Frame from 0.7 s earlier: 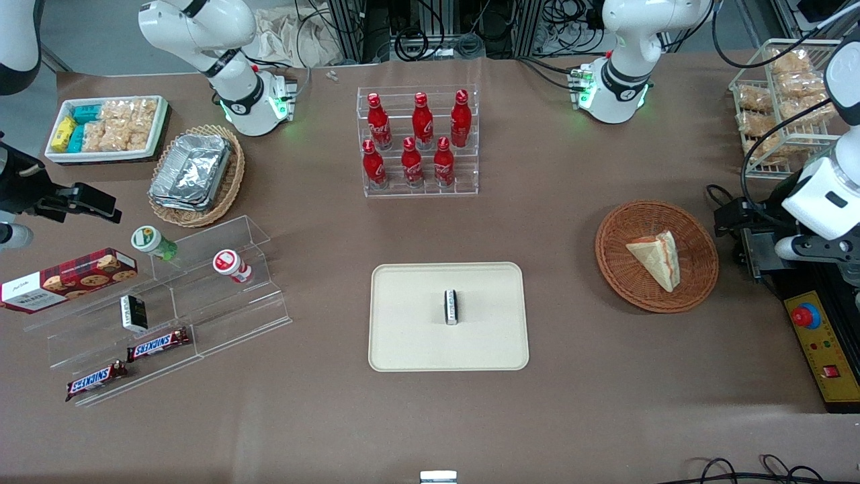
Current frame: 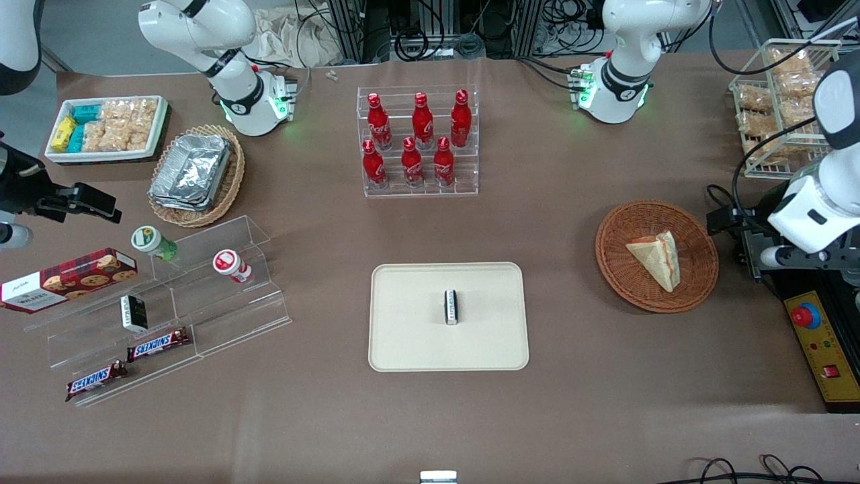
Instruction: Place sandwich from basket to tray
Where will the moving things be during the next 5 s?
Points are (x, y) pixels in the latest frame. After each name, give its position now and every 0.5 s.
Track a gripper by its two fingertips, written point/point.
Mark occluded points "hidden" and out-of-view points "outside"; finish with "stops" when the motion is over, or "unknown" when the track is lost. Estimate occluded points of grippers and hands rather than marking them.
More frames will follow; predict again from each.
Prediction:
wrapped triangular sandwich: (657, 258) (657, 258) (657, 258) (657, 258) (657, 258) (657, 258) (657, 258) (660, 247) (662, 235) (632, 236) (548, 275)
gripper: (709, 233)/(758, 234) (684, 248)/(720, 233) (670, 260)/(697, 238) (660, 264)/(686, 241) (657, 260)/(682, 237) (652, 260)/(676, 237) (650, 259)/(669, 241) (659, 257)/(669, 249) (700, 225)/(709, 222) (626, 208)/(637, 209) (533, 259)/(542, 259)

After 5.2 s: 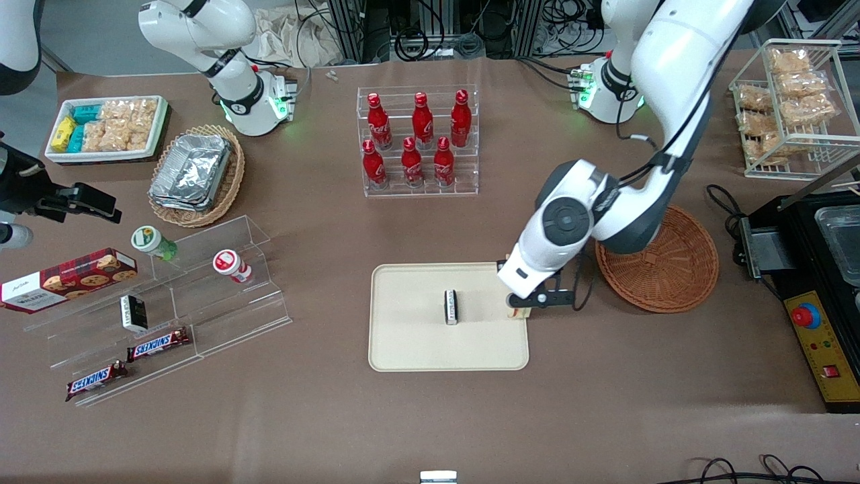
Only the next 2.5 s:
wrapped triangular sandwich: (520, 296) (512, 308) (508, 313) hidden (507, 313) (507, 313)
gripper: (517, 276)/(525, 275) (509, 295)/(516, 294) (501, 303)/(513, 302) (496, 310)/(533, 306) (563, 274)/(606, 269) (689, 211)/(737, 209)

